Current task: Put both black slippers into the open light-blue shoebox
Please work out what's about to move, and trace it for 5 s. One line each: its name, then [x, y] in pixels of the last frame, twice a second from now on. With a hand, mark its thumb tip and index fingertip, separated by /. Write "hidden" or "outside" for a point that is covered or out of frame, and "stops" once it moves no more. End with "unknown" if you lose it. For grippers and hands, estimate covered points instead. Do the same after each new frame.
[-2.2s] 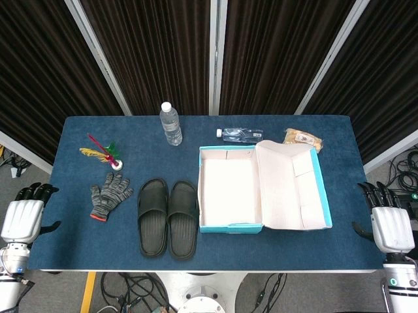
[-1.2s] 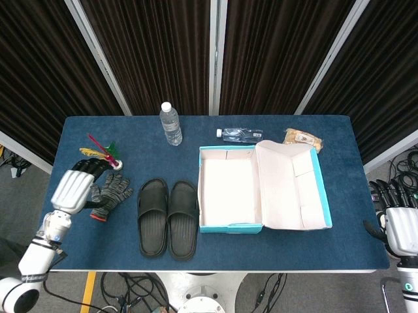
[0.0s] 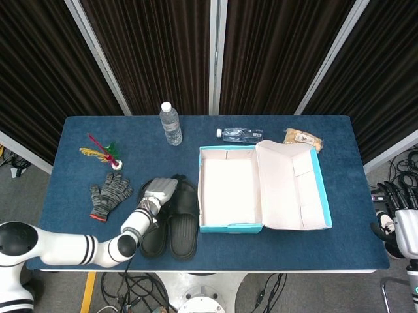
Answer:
black slipper: [183, 219] [185, 217] [181, 205] [188, 188] [218, 180] [238, 182] [242, 182] [242, 184] stops
left hand: [172, 208]/[185, 177] [172, 207]/[181, 179] [168, 199]/[171, 169] [176, 184]/[176, 150] [204, 176]/[209, 141] [226, 177]/[231, 145] [231, 178]/[233, 148] [231, 182]/[233, 151] [230, 186]/[232, 153] [231, 187]/[235, 150] [213, 187]/[221, 146]

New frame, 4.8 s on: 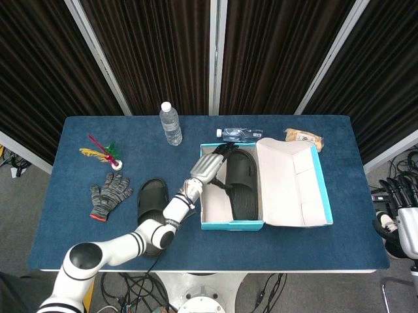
black slipper: [153, 217] [153, 217] [153, 217] [153, 218] [158, 209] [169, 183] [207, 176] [220, 177] [218, 176] [217, 185] [217, 187]
left hand: [232, 187]/[238, 146] [185, 188]/[196, 146] [142, 209]/[150, 172] [141, 213]/[150, 185] [148, 204]/[155, 175] [159, 180]/[160, 149] [195, 173]/[198, 142] [209, 174]/[213, 145] [206, 175]/[210, 147] [206, 186]/[211, 158] [207, 189]/[211, 160]
right hand: [373, 220]/[379, 181] [374, 222]/[381, 182] [365, 219]/[370, 180] [365, 220]/[371, 180] [366, 220]/[372, 181] [368, 220]/[374, 181] stops

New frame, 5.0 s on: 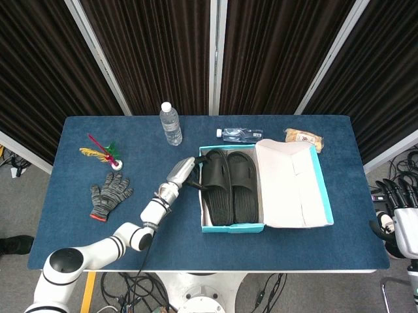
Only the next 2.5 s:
left hand: [207, 189]/[211, 160] [210, 189]/[214, 152] [212, 188]/[216, 152] [220, 188]/[225, 156] [214, 188]/[215, 156] [191, 179]/[188, 151]

